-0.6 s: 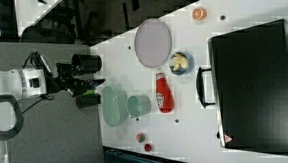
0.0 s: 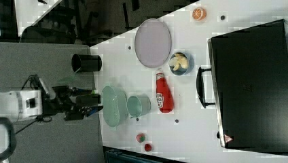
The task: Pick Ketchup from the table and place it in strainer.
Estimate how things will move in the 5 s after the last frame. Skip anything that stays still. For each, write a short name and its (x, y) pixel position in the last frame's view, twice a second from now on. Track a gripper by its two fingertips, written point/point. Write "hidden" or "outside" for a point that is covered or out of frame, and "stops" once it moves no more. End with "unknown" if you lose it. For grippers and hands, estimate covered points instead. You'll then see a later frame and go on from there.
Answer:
red ketchup bottle: (164, 92) (164, 92) (164, 92) (164, 92) (164, 92) (164, 92) (147, 96) (118, 92) (106, 100) (98, 106) (109, 108)
black two-finger gripper: (103, 107)/(94, 91) (124, 100)/(117, 91) (145, 93)/(139, 90) (160, 91)/(156, 91) (168, 94)/(163, 93) (174, 97)/(169, 96) (157, 101)/(152, 99) (129, 98)/(124, 96) (116, 105)/(111, 104) (106, 111)/(102, 110) (110, 113)/(107, 112)

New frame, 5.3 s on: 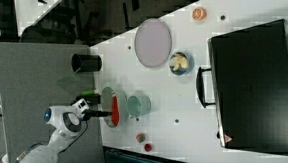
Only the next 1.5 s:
black two-finger gripper: (112, 113)/(110, 113) (100, 103)/(97, 99) (104, 102)/(98, 90) (107, 101)/(98, 82)

